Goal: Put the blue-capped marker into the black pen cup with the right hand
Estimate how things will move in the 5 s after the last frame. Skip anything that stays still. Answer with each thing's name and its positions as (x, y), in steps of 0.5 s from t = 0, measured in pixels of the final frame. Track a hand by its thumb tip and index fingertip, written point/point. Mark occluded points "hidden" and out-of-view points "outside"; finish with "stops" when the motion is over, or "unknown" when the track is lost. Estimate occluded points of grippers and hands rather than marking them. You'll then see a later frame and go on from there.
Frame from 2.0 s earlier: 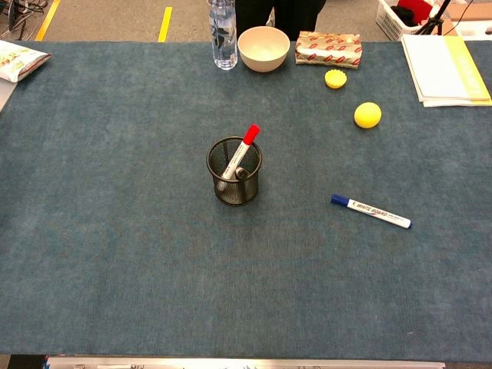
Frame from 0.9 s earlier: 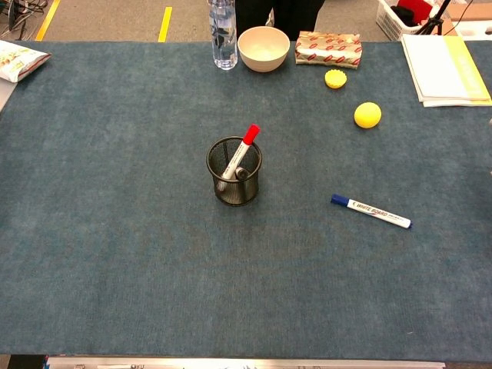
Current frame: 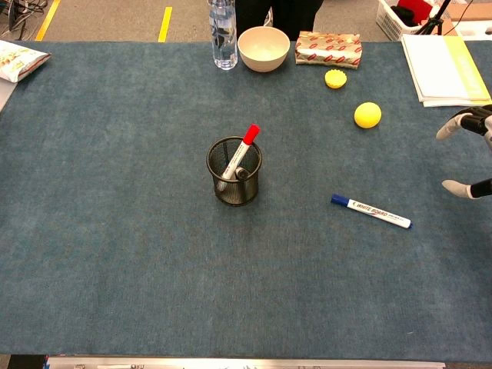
right robot hand: (443, 183)/(437, 138) (426, 207)/(421, 168) (404, 214)/(401, 178) (397, 211)/(394, 176) (381, 216)/(378, 183) (369, 214)/(366, 188) (366, 213)/(363, 189) (364, 215)/(361, 195) (364, 215)/(360, 199) (364, 214)/(358, 201) (362, 208)/(355, 200)

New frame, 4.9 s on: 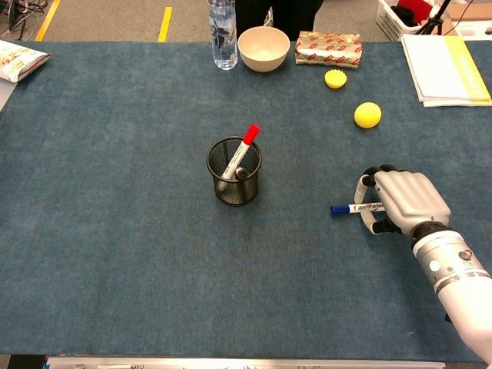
blue-capped marker: (371, 208) (357, 193) (334, 167) (318, 138) (299, 105) (270, 77) (257, 68) (247, 69) (242, 76) (240, 140) (237, 175)
red-capped marker: (238, 158) (238, 158) (238, 158) (238, 158) (238, 158) (238, 158) (238, 158) (238, 158) (238, 158) (237, 159) (220, 171)
black-capped marker: (240, 174) (240, 174) (240, 174) (240, 174) (240, 174) (240, 174) (240, 174) (240, 174) (240, 174) (239, 174) (227, 171)
right robot hand: (364, 211)/(357, 203) (353, 197)/(345, 187) (334, 169)/(326, 159) (322, 140)/(313, 128) (306, 109)/(297, 95) (279, 83)/(271, 68) (266, 73)/(258, 58) (257, 74)/(249, 59) (252, 80)/(245, 65) (237, 109)/(239, 78) (234, 127)/(241, 75)

